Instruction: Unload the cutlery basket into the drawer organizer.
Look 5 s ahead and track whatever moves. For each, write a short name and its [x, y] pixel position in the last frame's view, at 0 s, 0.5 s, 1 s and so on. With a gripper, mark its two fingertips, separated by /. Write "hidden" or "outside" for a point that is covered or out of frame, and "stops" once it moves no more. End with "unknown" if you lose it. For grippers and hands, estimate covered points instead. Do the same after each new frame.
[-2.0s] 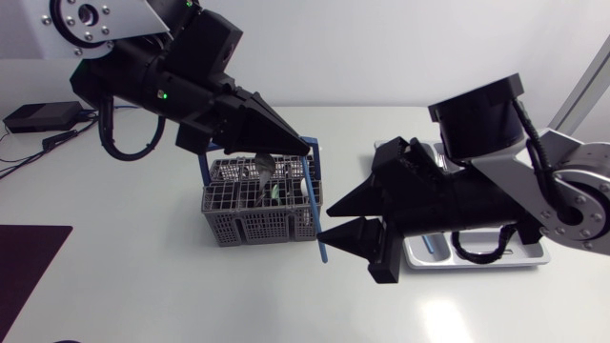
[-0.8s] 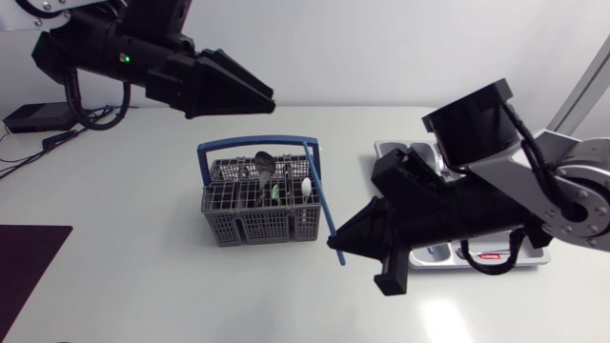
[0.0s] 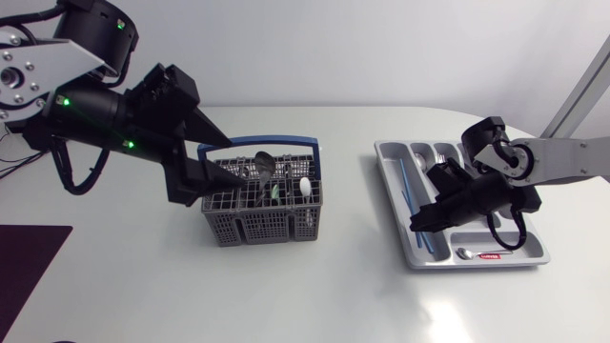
blue chopstick: [411, 203] [408, 216] [406, 224] stops
robot's left gripper: [226, 158]/[239, 200] [237, 179]/[249, 227] [238, 190]/[256, 232] [244, 188]/[264, 227] [243, 199]/[258, 226] [237, 201]/[248, 217] [243, 199]/[252, 212] [249, 201]/[255, 209] [250, 201]/[251, 202] [247, 187]/[248, 188] [240, 168]/[241, 169]
robot's right gripper: [407, 228]/[408, 227] [406, 233]/[419, 230] [401, 229]/[422, 223] [399, 230]/[421, 224] [396, 230]/[418, 224] [395, 231]/[417, 225] [394, 231]/[417, 225] [395, 229]/[418, 223] [395, 229]/[418, 223] [395, 227]/[418, 221] [390, 221]/[412, 211]

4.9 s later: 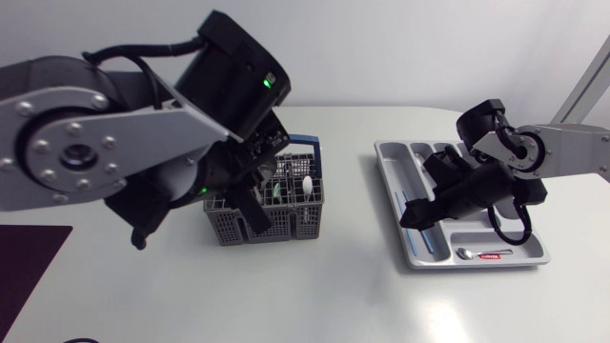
small metal spoon: hidden [311, 164] [321, 172] [335, 182] [348, 192] [352, 195] [380, 202] [442, 210] [488, 229] [490, 245] [491, 251]
robot's left gripper: [239, 173]/[240, 174] [271, 140]/[272, 141] [308, 176]/[308, 176] [327, 188]/[327, 188] [326, 190]/[327, 190] [324, 183]/[331, 186] [304, 153]/[332, 160] [281, 140]/[310, 149] [266, 161]/[292, 178] [261, 172]/[285, 194] [268, 180]/[291, 205]
robot's right gripper: [394, 224]/[417, 216] [382, 196]/[404, 176] [362, 215]/[383, 184] [339, 213]/[355, 190] [345, 203]/[349, 196] [350, 204]/[351, 203] [378, 213]/[378, 212] [441, 218]/[442, 217] [482, 236]/[482, 235] [485, 248]/[485, 247] [484, 244]/[483, 230]

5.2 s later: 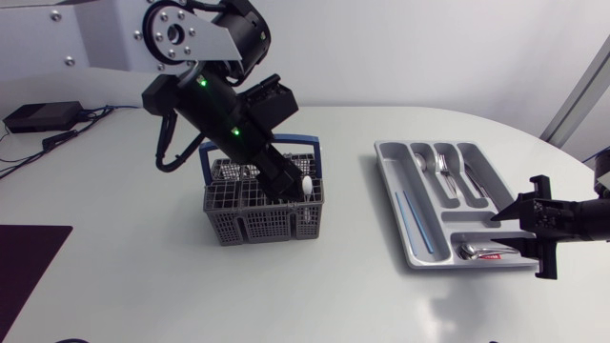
white plastic spoon: [307, 196] [307, 196] [307, 196] [307, 196] [307, 196] [308, 185] [319, 162] [341, 215] [357, 258] [361, 261] [377, 253]
robot's left gripper: [271, 183]/[294, 211] [280, 194]/[305, 217] [288, 177]/[313, 192] [296, 189]/[311, 198] [302, 199]/[305, 201] [304, 183]/[304, 184] [313, 157]/[314, 157] [330, 217]/[331, 217] [343, 270]/[343, 271] [346, 265]/[346, 266] [336, 227]/[338, 254]
robot's right gripper: [486, 238]/[486, 217] [474, 241]/[482, 213] [462, 254]/[472, 223] [446, 259]/[457, 227] [443, 265]/[452, 232] [441, 265]/[451, 232] [433, 259]/[442, 225] [399, 265]/[403, 218] [362, 282]/[360, 243] [351, 280]/[350, 269] [353, 275]/[353, 274]

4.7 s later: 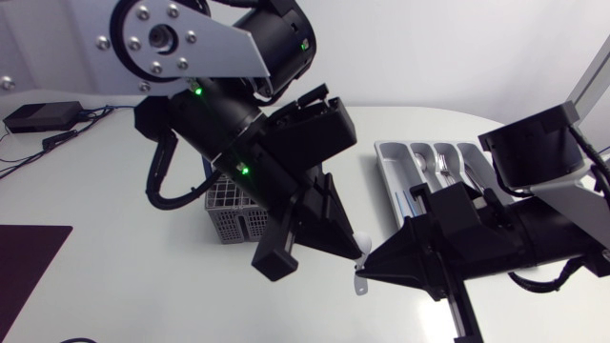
white plastic spoon: [361, 263] [387, 247] [455, 236] [498, 235] [485, 251] stops
robot's left gripper: [346, 266]/[346, 266] [320, 184]/[330, 219] [283, 168]/[304, 192] [273, 176]/[299, 200] [265, 177]/[293, 200] [260, 175]/[291, 197] [254, 190]/[285, 219] [261, 179]/[283, 201] [267, 193]/[278, 203] [270, 194]/[271, 196] [267, 181]/[268, 182]
robot's right gripper: [351, 275]/[350, 271] [380, 256]/[380, 255] [461, 231]/[461, 231] [498, 235]/[498, 235] [484, 245]/[485, 241] [487, 255]/[497, 223] [474, 246]/[492, 211] [466, 239]/[487, 203] [461, 228]/[483, 192] stops

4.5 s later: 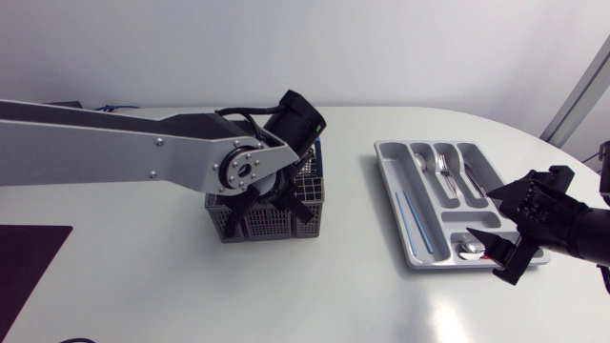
light green plastic spoon: hidden hidden hidden [311, 166] [341, 206] [355, 208] [356, 206] [354, 204] [353, 203] [352, 204] [364, 214]
robot's left gripper: [270, 194]/[271, 196] [267, 181]/[268, 182] [258, 169]/[259, 169] [295, 155]/[296, 156] [322, 204]/[323, 204] [332, 193]/[333, 193] [328, 189]/[328, 190] [327, 189]/[328, 189] [329, 188]/[330, 188] [329, 189]/[330, 189] [308, 169]/[333, 174]
robot's right gripper: [460, 228]/[482, 192] [459, 228]/[479, 192] [453, 225]/[474, 187] [421, 221]/[443, 178] [379, 227]/[397, 187] [345, 217]/[360, 190] [342, 207]/[348, 198] [341, 206]/[344, 201] [337, 211]/[344, 199] [340, 207]/[342, 204] [342, 219]/[343, 216]

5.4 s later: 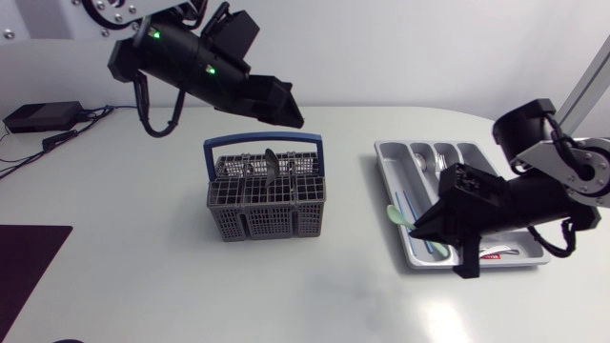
light green plastic spoon: [417, 231] [467, 235] [496, 241] [494, 253] [494, 253] [494, 253] hidden hidden hidden hidden hidden
robot's left gripper: [260, 127]/[294, 137] [221, 139]/[248, 163] [215, 141]/[235, 179] [220, 142]/[234, 190] [217, 139]/[231, 189] [215, 140]/[228, 192] [236, 157]/[235, 211] [258, 160]/[250, 191] [265, 154]/[256, 174] [273, 156]/[262, 173] [271, 158]/[259, 174]
robot's right gripper: [409, 234]/[409, 231] [481, 245]/[481, 243] [488, 242]/[486, 234] [487, 246]/[484, 216] [447, 247]/[449, 206] [419, 256]/[423, 213] [397, 263]/[404, 219] [383, 266]/[391, 221] [376, 272]/[383, 227] stops

